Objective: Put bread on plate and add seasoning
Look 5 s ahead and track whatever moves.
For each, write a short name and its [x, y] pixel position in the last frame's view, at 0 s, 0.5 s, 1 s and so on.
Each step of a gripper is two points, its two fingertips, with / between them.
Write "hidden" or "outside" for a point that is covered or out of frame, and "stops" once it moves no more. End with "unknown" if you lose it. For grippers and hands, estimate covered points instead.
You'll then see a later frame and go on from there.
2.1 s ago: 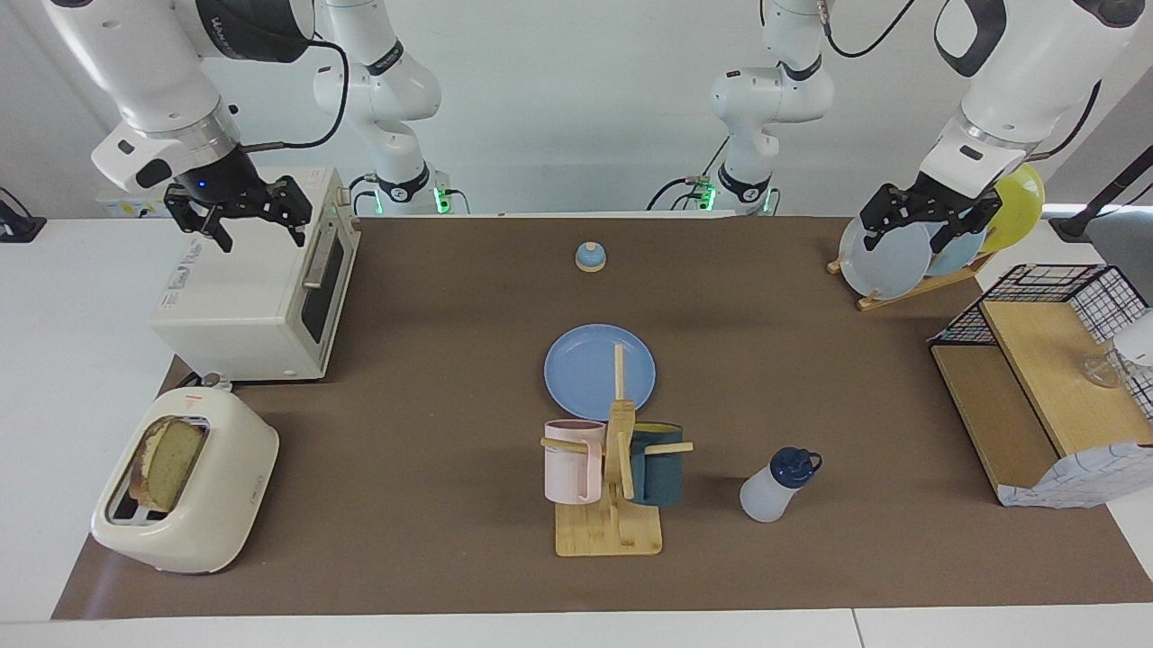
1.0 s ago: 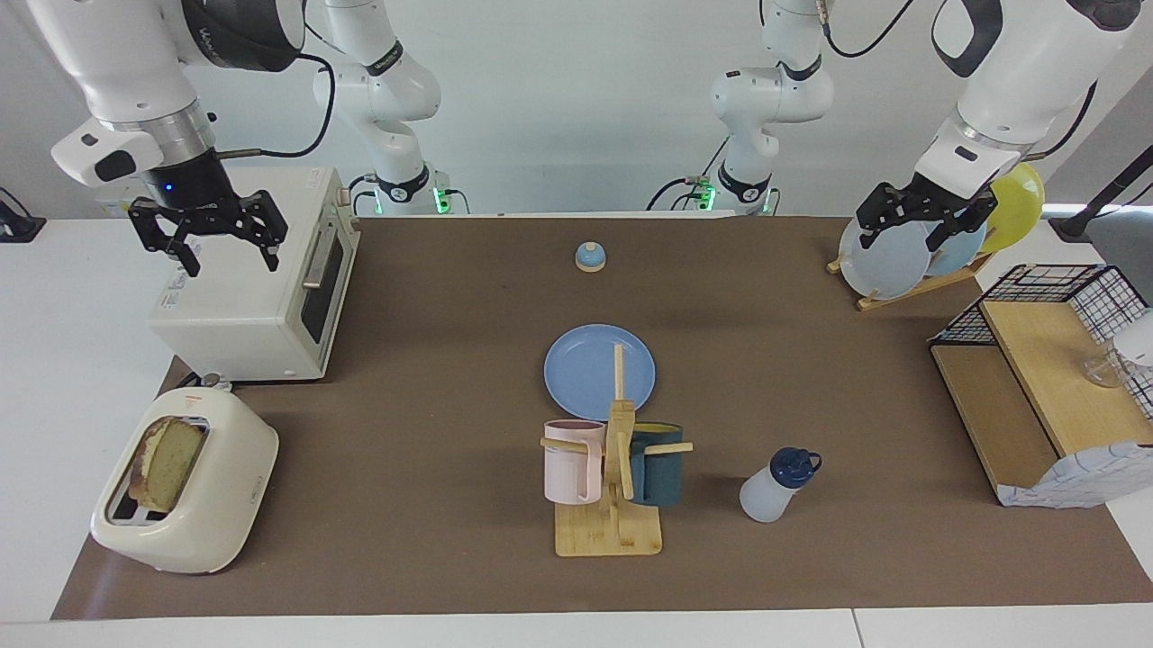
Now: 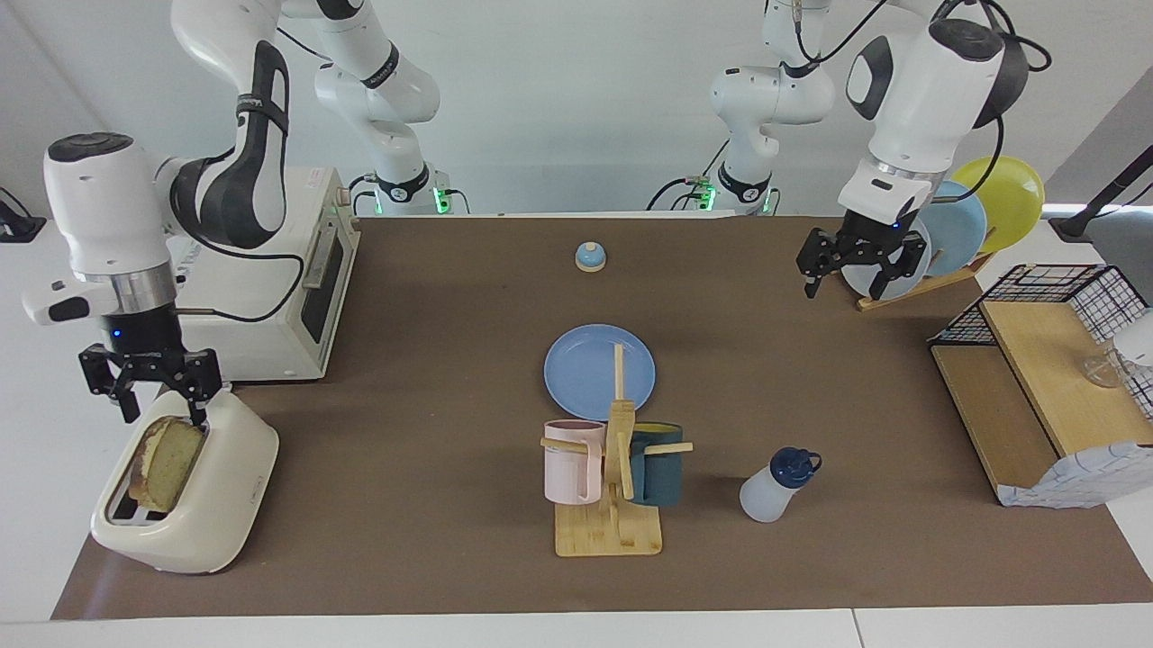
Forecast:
slice of bread: [168, 468] [167, 468] [162, 466] [177, 441] [315, 360] [476, 331] [562, 330] [608, 334] [604, 341] [601, 348] [597, 352]
seasoning bottle with blue cap: [776, 486] [776, 486] [776, 486] [776, 486] [776, 486] [776, 486] [776, 486] [777, 486] [781, 489] [785, 491] [809, 492]
robot's left gripper: [809, 297]/[868, 298] [753, 343]/[807, 346] [735, 391]/[787, 396] [734, 428]/[784, 431] [727, 447]/[779, 445] [734, 463]/[786, 460] [741, 477]/[795, 473] [744, 485]/[798, 481] [743, 486]/[797, 481] [766, 496]/[797, 493] [791, 501]/[816, 498]
robot's right gripper: [132, 425]/[194, 428] [117, 441]/[167, 443] [139, 447]/[150, 447] [137, 421]/[145, 421] [295, 330]/[301, 329] [469, 313]/[473, 313] [573, 302]/[578, 301] [598, 320]/[602, 319] [597, 327]/[601, 326] [593, 331]/[596, 330] [585, 337]/[589, 336]

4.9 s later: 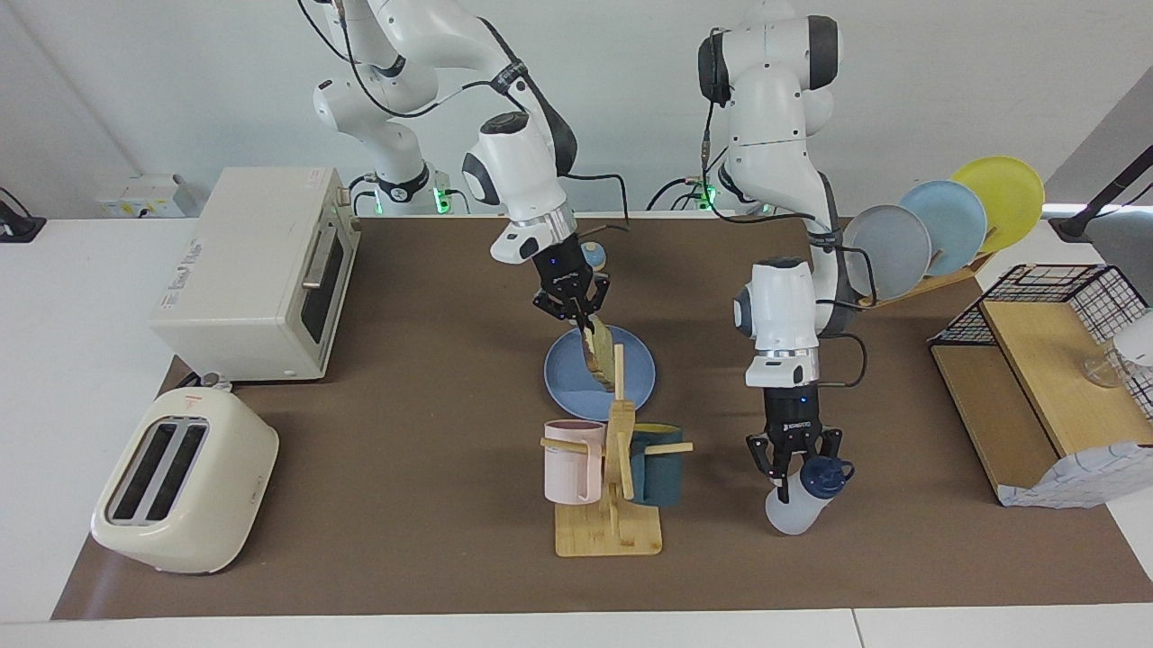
slice of bread: [598, 351] [593, 355] [581, 358] [575, 369] stops
seasoning bottle with blue cap: [805, 495] [821, 483] [827, 458] [806, 387] [786, 333] [772, 304] [760, 287] [745, 275] [719, 250] stops
robot's left gripper: [787, 501]/[813, 497] [802, 492]/[828, 488] [808, 461]/[836, 461] [793, 386]/[821, 396] [779, 329]/[801, 345] [768, 291]/[784, 311] [760, 279]/[772, 300] [733, 262]/[743, 283] [723, 245]/[731, 267] stops
robot's right gripper: [588, 335]/[591, 334] [575, 342]/[579, 341] [549, 341]/[586, 334] [537, 335]/[589, 327] [544, 332]/[596, 323] [552, 283]/[607, 277] [581, 235]/[634, 226] [641, 208]/[683, 197] [661, 213]/[690, 205] [670, 223]/[697, 217] [678, 223]/[704, 216]

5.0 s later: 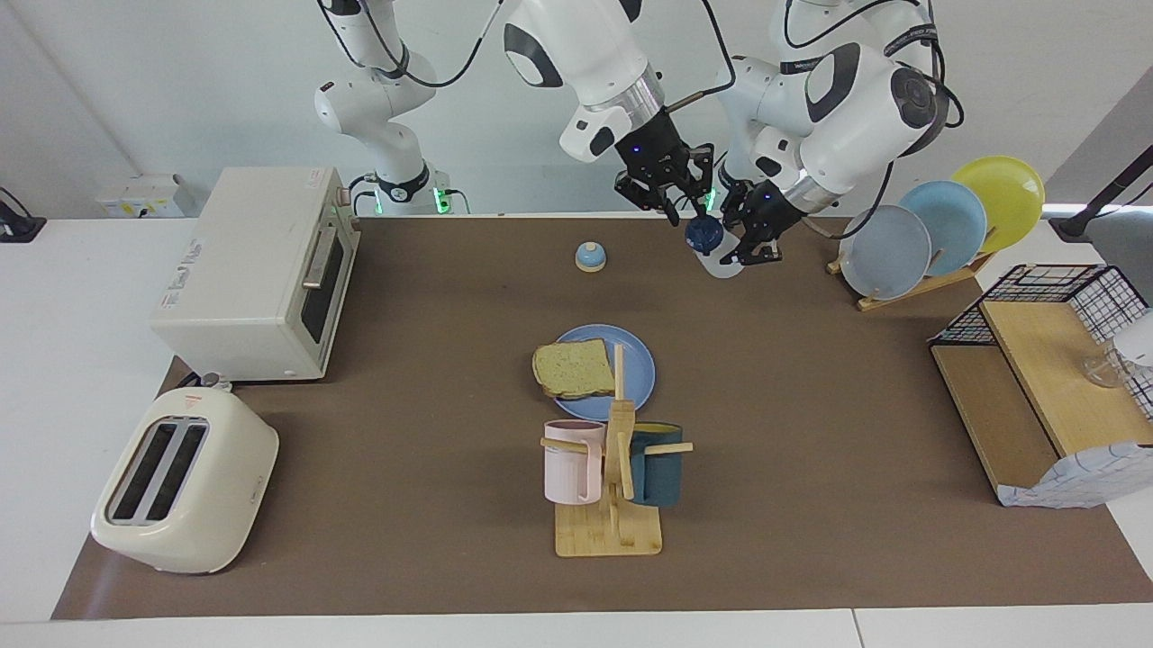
robot's right gripper: [680, 222]/[705, 216] [686, 222]/[705, 217] [694, 220]/[696, 220] [691, 223]/[708, 218] [695, 234]/[707, 230] [697, 234]/[704, 232] [709, 233]/[713, 232] [719, 231]/[725, 229] [706, 225]/[721, 220] [575, 254]/[631, 242] [385, 242]/[446, 240]

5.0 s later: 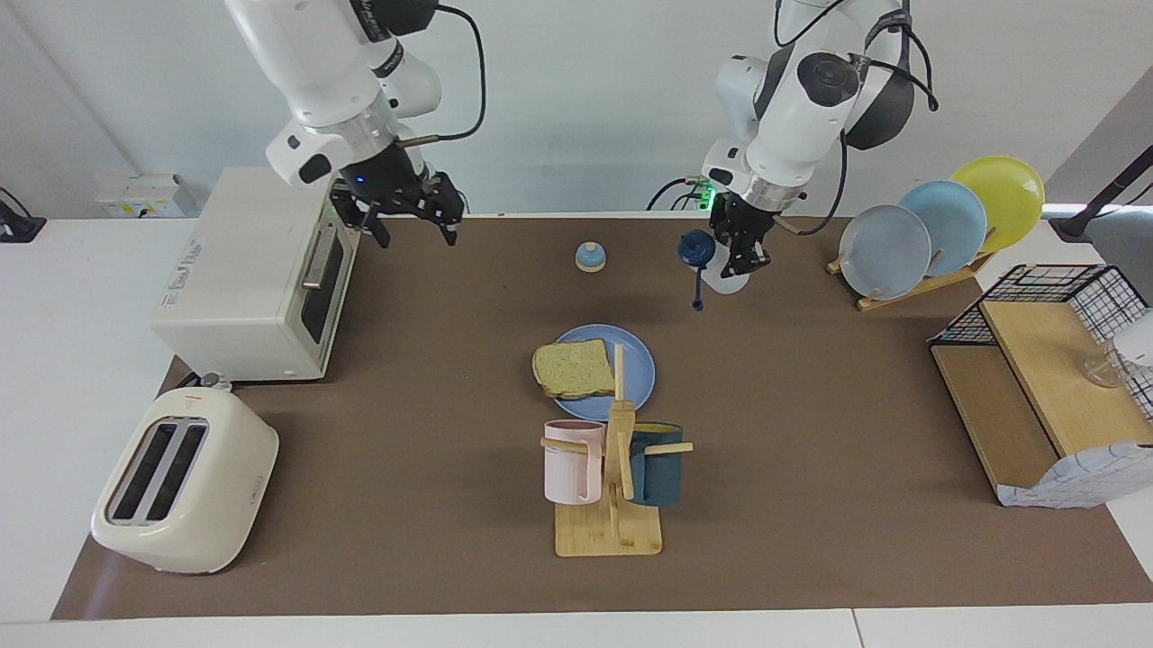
seasoning bottle with blue cap: [713, 261] [685, 288] [661, 303] [666, 307] [674, 306] [676, 317] [676, 336] [678, 339] [668, 334] [675, 341] [649, 332]
robot's left gripper: [717, 254]/[728, 273] [681, 286]/[692, 305] [671, 293]/[682, 311] [679, 297]/[687, 313] [691, 297]/[697, 312] [688, 311]/[689, 326] [689, 328]/[686, 343] [690, 331]/[685, 344] [679, 324]/[670, 337] [707, 341]/[699, 356] [659, 323]/[649, 336]
robot's right gripper: [394, 246]/[456, 244] [286, 235]/[350, 236] [269, 234]/[333, 236] [264, 237]/[327, 239] [258, 244]/[322, 245] stops

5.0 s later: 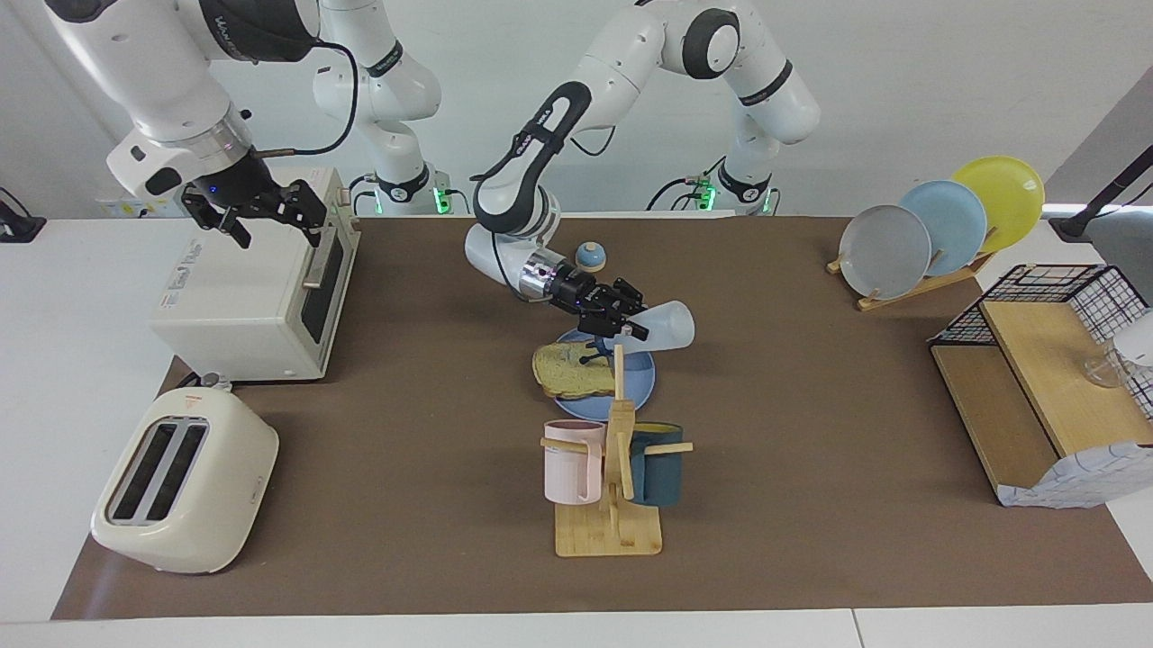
seasoning bottle with blue cap: [647, 331] [676, 346] [680, 351] [687, 327] [745, 317] [768, 315] [802, 368] [811, 413] [805, 448] [799, 483] [789, 490]
robot's left gripper: [662, 324]/[652, 338] [693, 340]/[686, 355] [687, 341]/[679, 356] [690, 319]/[686, 332] [757, 308]/[767, 320] [777, 318]/[801, 325] [791, 362]/[822, 367] [798, 414]/[828, 414] [805, 465]/[834, 464] [783, 492]/[810, 492] [773, 493]/[800, 493]

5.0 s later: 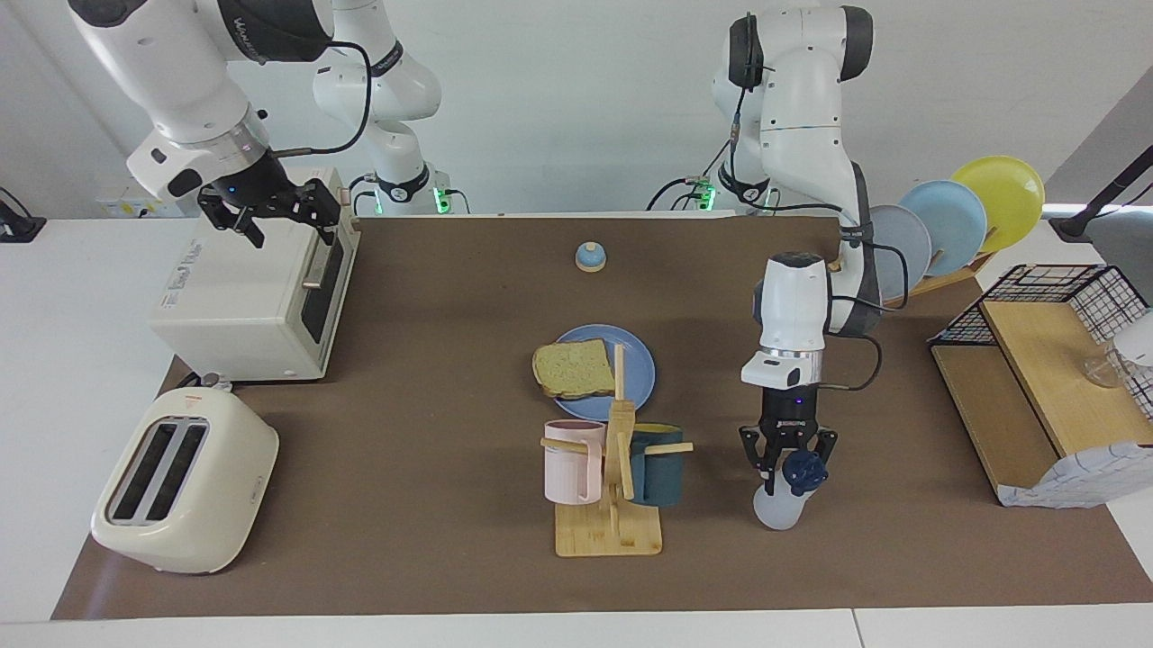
robot's left gripper: [774, 493]/[800, 492] [771, 493]/[800, 493] [758, 485]/[814, 485] [755, 471]/[810, 471] [702, 422]/[755, 426] [702, 394]/[755, 394] [727, 347]/[782, 343] [863, 272]/[924, 273] [901, 254]/[962, 257] [892, 250]/[953, 252] [877, 233]/[937, 234]

